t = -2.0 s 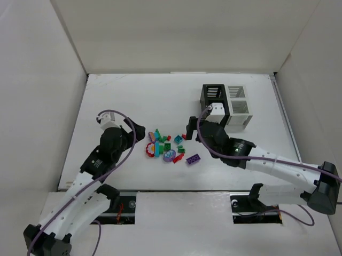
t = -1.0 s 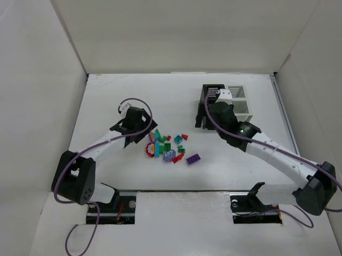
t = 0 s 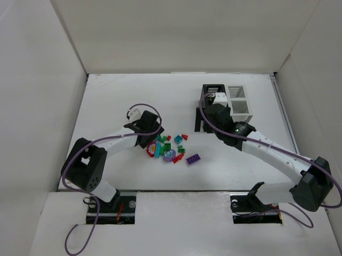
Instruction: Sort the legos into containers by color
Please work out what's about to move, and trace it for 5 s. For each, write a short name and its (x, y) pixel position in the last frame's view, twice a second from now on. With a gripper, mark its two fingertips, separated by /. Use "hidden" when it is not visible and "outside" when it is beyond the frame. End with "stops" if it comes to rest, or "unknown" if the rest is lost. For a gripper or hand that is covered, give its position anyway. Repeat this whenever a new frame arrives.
robot's left gripper: (149, 141)/(160, 131) (147, 141)/(161, 134) (144, 138)/(162, 135) (143, 125)/(159, 131) (146, 129)/(160, 136) (146, 134)/(160, 139) (146, 135)/(159, 139) (148, 137)/(158, 139) (173, 117)/(182, 125) (185, 118)/(190, 131) (187, 120)/(191, 134)
robot's right gripper: (197, 122)/(215, 122) (197, 122)/(215, 122) (197, 123)/(215, 122) (197, 125)/(214, 124) (197, 126)/(214, 124) (197, 126)/(215, 124) (196, 127)/(214, 125) (196, 127)/(214, 125) (203, 115)/(221, 114) (200, 120)/(210, 114) (195, 128)/(202, 121)

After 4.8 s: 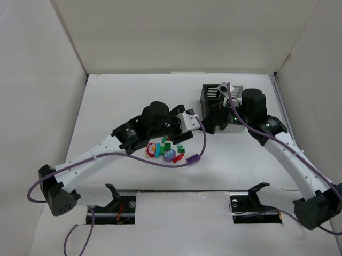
small teal lego brick: hidden hidden hidden hidden (200, 115) (212, 107) (241, 100) (256, 101) (256, 102) (245, 104) (227, 106)
long flat green lego: hidden hidden hidden hidden (205, 115) (216, 107) (244, 102) hidden hidden hidden (231, 108)
robot's left gripper: (187, 119)/(191, 133) (188, 123)/(191, 137) (187, 124)/(190, 137) (187, 124)/(190, 138) (184, 123)/(189, 137) (181, 122)/(187, 135) (196, 78)/(206, 84) (214, 91)/(222, 96) (216, 97)/(227, 103) (211, 98)/(225, 107) (205, 101)/(212, 119)
robot's right gripper: (195, 126)/(204, 120) (193, 128)/(199, 121) (188, 129)/(193, 123) (188, 128)/(190, 124) (192, 123)/(194, 121) (210, 107)/(212, 106) (250, 94)/(255, 96) (260, 99)/(266, 102) (260, 100)/(265, 103) (250, 102)/(256, 104) (227, 104)/(230, 104)

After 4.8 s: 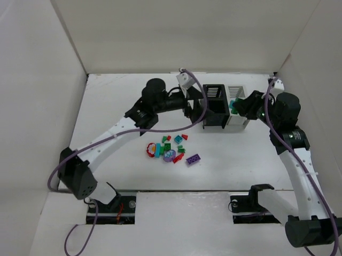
small teal lego brick: (231, 105) (219, 110) (212, 112) (206, 114) (197, 108) (184, 100) hidden hidden hidden hidden hidden
long flat green lego: (235, 106) (224, 111) (216, 114) (210, 116) (213, 113) (229, 106) (245, 104) (251, 109) (250, 109) (249, 108) (246, 104)
robot's left gripper: (206, 96)/(215, 113) (204, 111)/(210, 126) (206, 109)/(209, 124) (208, 114)/(209, 120) (198, 107)/(199, 112) (189, 82)/(193, 85) (203, 81)/(208, 82) (211, 78)/(217, 79) (213, 82)/(218, 83) (207, 85)/(222, 89) (168, 88)/(186, 88)
robot's right gripper: (234, 103)/(238, 103) (220, 109)/(222, 107) (211, 115)/(212, 113) (208, 115)/(209, 113) (213, 111)/(215, 109) (222, 103)/(225, 102) (251, 100)/(256, 103) (252, 104)/(257, 107) (251, 104)/(257, 107) (251, 104)/(256, 107) (246, 96)/(251, 99)

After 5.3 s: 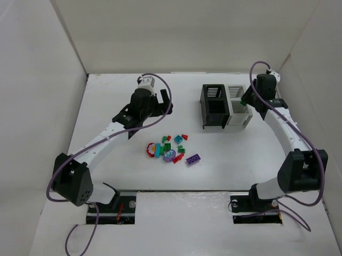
long flat green lego: (244, 101) (240, 108) hidden hidden hidden hidden hidden hidden hidden hidden hidden
red flower lego: (151, 150) (151, 150) (151, 150) (151, 150) (151, 150) (151, 150) (152, 150) (153, 150) (153, 150) (153, 150) (151, 132)
long teal lego brick: (158, 150) (158, 150) (158, 150) (158, 150) (158, 150) (158, 150) (158, 150) (159, 150) (159, 151) (159, 151) (157, 132)
green lego brick: (162, 150) (162, 150) (162, 150) (162, 150) (162, 150) (162, 150) (162, 151) (163, 151) (163, 151) (163, 151) (161, 133)
robot's left gripper: (154, 106)/(172, 104) (150, 119)/(168, 116) (146, 131)/(164, 127) (142, 157)/(153, 144) (142, 155)/(151, 139) (145, 157)/(154, 141) (148, 157)/(154, 143) (150, 155)/(154, 145) (152, 157)/(159, 143) (152, 157)/(157, 146) (149, 141)/(155, 130)
robot's right gripper: (244, 96)/(249, 98) (240, 99)/(248, 103) (235, 96)/(248, 102) (225, 103)/(239, 107) (223, 106)/(237, 111) (226, 108)/(240, 113) (228, 110)/(242, 115) (229, 110)/(243, 115) (229, 110)/(244, 115) (230, 111)/(244, 116) (221, 112)/(235, 114)

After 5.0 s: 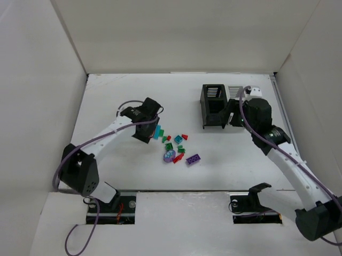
red flower lego: (151, 131) hidden hidden (168, 103) (166, 102) (165, 101) (162, 99) (162, 100) hidden hidden hidden
long teal lego brick: (157, 132) (166, 109) (170, 108) (173, 109) (171, 108) (171, 106) (168, 105) (168, 105) (166, 106) (168, 107) (170, 107)
green lego brick: (161, 133) (170, 112) (175, 111) (177, 111) (176, 110) (176, 109) (181, 112) (193, 106) hidden hidden (237, 110)
robot's left gripper: (150, 137)/(156, 126) (157, 110)/(166, 100) (162, 108)/(172, 100) (165, 108)/(174, 99) (163, 107)/(172, 99) (162, 106)/(171, 97) (161, 105)/(169, 97) (159, 105)/(167, 96) (157, 108)/(166, 101) (158, 105)/(168, 100) (163, 104)/(172, 99)
robot's right gripper: (219, 112)/(233, 114) (189, 128)/(196, 114) (174, 119)/(182, 105) (172, 114)/(180, 103) (170, 113)/(177, 103) (170, 111)/(173, 106) (176, 116)/(178, 111) (183, 112)/(187, 108) (218, 93)/(224, 93) (233, 94)/(239, 95) (232, 102)/(244, 105)

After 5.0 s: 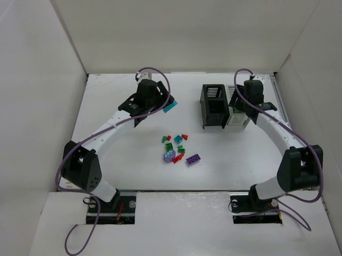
red flower lego: hidden hidden (182, 96) (181, 95) (176, 92) (171, 90) hidden hidden hidden hidden hidden
long teal lego brick: (170, 107) (177, 105) (186, 103) (191, 103) (197, 105) (203, 106) hidden hidden hidden (213, 96) (213, 96)
robot's left gripper: (163, 104)/(172, 99) (171, 103)/(181, 98) (179, 99)/(187, 93) (180, 100)/(189, 93) (181, 100)/(190, 94) (169, 94)/(177, 86) (159, 97)/(168, 90) (154, 99)/(163, 93) (157, 98)/(167, 93) (167, 90)/(177, 86) (209, 76)/(220, 78)
robot's right gripper: (232, 102)/(244, 105) (202, 107)/(213, 103) (180, 114)/(189, 104) (182, 109)/(186, 104) (183, 109)/(187, 104) (194, 117)/(198, 113) (204, 92)/(209, 91) (211, 89)/(217, 89) (209, 89)/(215, 89) (215, 85)/(225, 86) (249, 95)/(258, 101)

